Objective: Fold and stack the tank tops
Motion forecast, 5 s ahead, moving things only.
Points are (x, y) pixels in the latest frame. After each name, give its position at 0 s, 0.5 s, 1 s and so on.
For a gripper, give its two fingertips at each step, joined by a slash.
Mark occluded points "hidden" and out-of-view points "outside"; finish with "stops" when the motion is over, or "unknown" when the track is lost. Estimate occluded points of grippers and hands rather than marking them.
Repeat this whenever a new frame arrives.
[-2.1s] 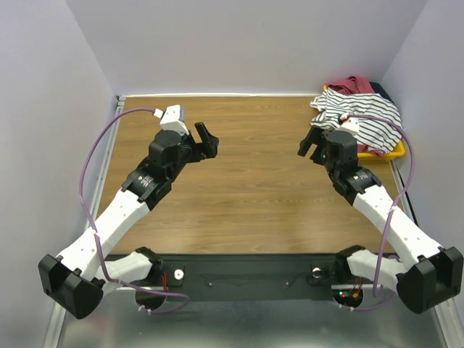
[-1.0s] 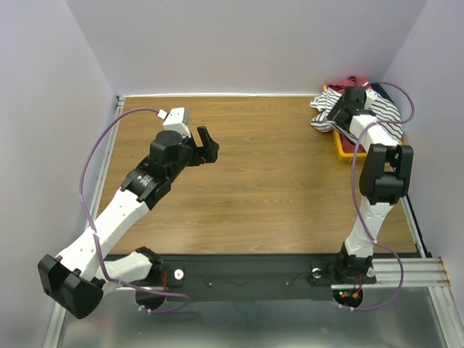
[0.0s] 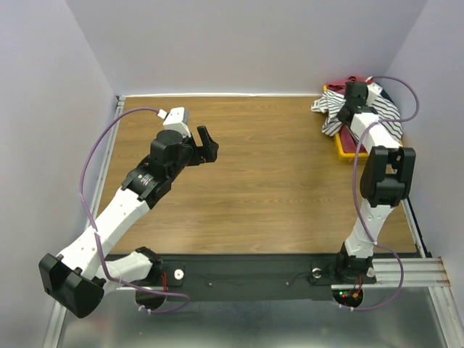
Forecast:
black-and-white striped tank top: (358, 115) (356, 115) (355, 116) (355, 116) (355, 117) (355, 118) (355, 119) (355, 119) (355, 116) (348, 97) (295, 127)
robot's left gripper: (193, 147)/(218, 145) (194, 147)/(219, 144) (194, 146)/(219, 144) (194, 146)/(219, 144) (194, 146)/(218, 144) (194, 146)/(218, 144) (194, 146)/(218, 144) (194, 145)/(218, 142) (194, 145)/(218, 142) (193, 144)/(217, 141) (187, 140)/(212, 135)
robot's right gripper: (348, 118)/(349, 119) (359, 93)/(365, 96) (343, 117)/(359, 126) (348, 127)/(363, 137) (358, 126)/(361, 128) (354, 119)/(369, 134) (359, 107)/(372, 124) (360, 120)/(365, 125) (368, 112)/(368, 112) (371, 56)/(371, 56) (295, 24)/(295, 24)

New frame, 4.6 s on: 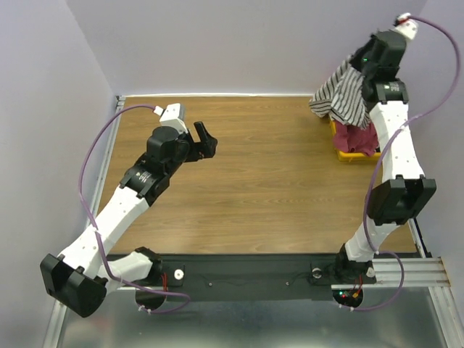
black-and-white striped tank top: (346, 93) (282, 135) (226, 172) (227, 172) (227, 172) (228, 169) (229, 166) (232, 151) (236, 132) (241, 112) (249, 128)
robot's left gripper: (192, 143)/(216, 140) (185, 139)/(209, 134) (189, 179)/(203, 172) (203, 206)/(210, 203) (212, 206)/(212, 205) (211, 171)/(211, 171) (209, 150)/(209, 150) (204, 139)/(204, 139) (178, 106)/(178, 106) (168, 68)/(168, 68) (172, 124)/(172, 124)
robot's right gripper: (356, 49)/(356, 49) (284, 33)/(284, 33) (266, 186)/(284, 189) (271, 195)/(287, 199) (267, 193)/(282, 197) (255, 191)/(267, 194) (252, 188)/(262, 192) (255, 189)/(255, 189) (285, 148)/(285, 148) (298, 90)/(298, 90) (307, 126)/(307, 126)

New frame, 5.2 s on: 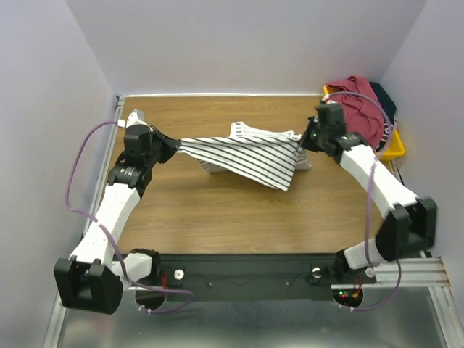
black-and-white striped tank top: (250, 154) (250, 159) (249, 159) (249, 159) (248, 159) (244, 152) (243, 128) (244, 100) (242, 47) (246, 112) (251, 156)
robot's left gripper: (178, 142)/(178, 142) (183, 164)/(183, 164) (183, 162)/(183, 162) (183, 161)/(183, 161) (183, 161)/(183, 161) (178, 143)/(178, 143) (164, 114)/(164, 114) (177, 55)/(177, 55) (175, 2)/(175, 2) (185, 104)/(185, 104) (193, 190)/(193, 190)
robot's right gripper: (300, 142)/(300, 142) (287, 153)/(302, 159) (288, 185)/(296, 188) (277, 187)/(285, 191) (277, 183)/(278, 184) (285, 132)/(285, 132) (303, 85)/(303, 85) (316, 33)/(316, 33) (327, 10)/(327, 10) (314, 98)/(314, 98) (308, 196)/(308, 196)

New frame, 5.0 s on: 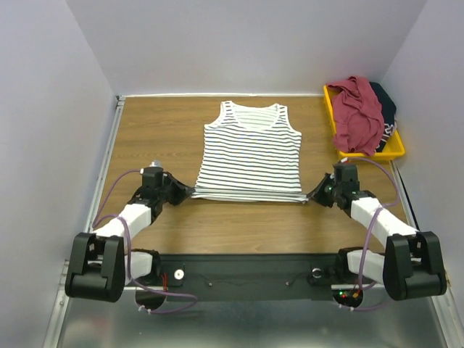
black-and-white striped tank top: (251, 156) (249, 166) (248, 167) (248, 167) (255, 161) stops
robot's left gripper: (193, 190)/(193, 190) (188, 202)/(192, 196) (180, 195)/(187, 188) (185, 151)/(192, 146) (195, 137)/(203, 133) (197, 129)/(206, 126) (199, 129)/(207, 127) (202, 128)/(204, 128) stops
robot's right gripper: (308, 196)/(308, 196) (306, 199)/(315, 206) (304, 200)/(313, 206) (289, 196)/(298, 200) (302, 179)/(310, 184) (283, 182)/(292, 186) (218, 200)/(227, 200) (203, 210)/(213, 209) (202, 215)/(211, 212) (204, 216)/(210, 214) (207, 216)/(207, 216)

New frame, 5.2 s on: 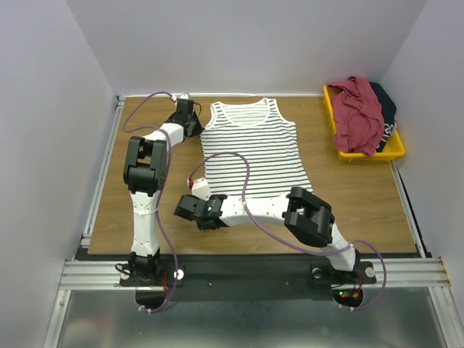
black-and-white striped tank top: (253, 163) (251, 167) (251, 168) (255, 167) (260, 166) (262, 166) (263, 166) (263, 166) (261, 166) (248, 167) (239, 172)
robot's left gripper: (199, 130)/(200, 130) (194, 136)/(195, 135) (193, 138)/(194, 137) (203, 128)/(204, 128) (218, 118)/(219, 118) (230, 126)/(231, 126) (234, 127)/(238, 125) (232, 113)/(241, 109) (224, 124)/(226, 123) (211, 132)/(212, 131) (194, 135)/(196, 134)
robot's right gripper: (207, 220)/(207, 220) (208, 227)/(208, 227) (213, 224)/(213, 224) (225, 222)/(225, 222) (238, 218)/(238, 218) (250, 221)/(250, 221) (251, 223)/(256, 223) (247, 212)/(259, 213) (235, 213)/(244, 212) (214, 216)/(223, 214) (202, 224)/(211, 222)

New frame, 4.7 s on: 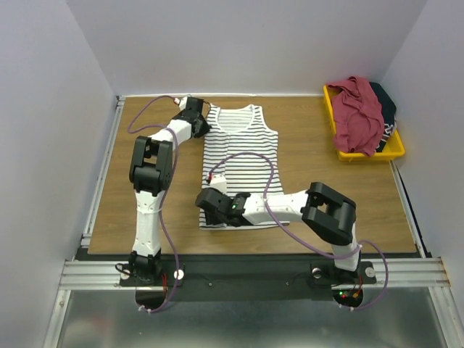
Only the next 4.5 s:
robot's left gripper: (205, 132)/(207, 131) (190, 136)/(195, 133) (213, 117)/(220, 114) (262, 182)/(264, 182) (272, 198)/(274, 198) (272, 205)/(273, 205) (286, 217)/(289, 217) (287, 225)/(294, 227) (283, 227)/(290, 229) (285, 230)/(286, 230)
robot's right gripper: (206, 220)/(215, 218) (203, 223)/(215, 220) (259, 159)/(269, 162) (280, 143)/(285, 146) (276, 139)/(281, 142) (272, 137)/(276, 138) (276, 138)/(277, 138) stops

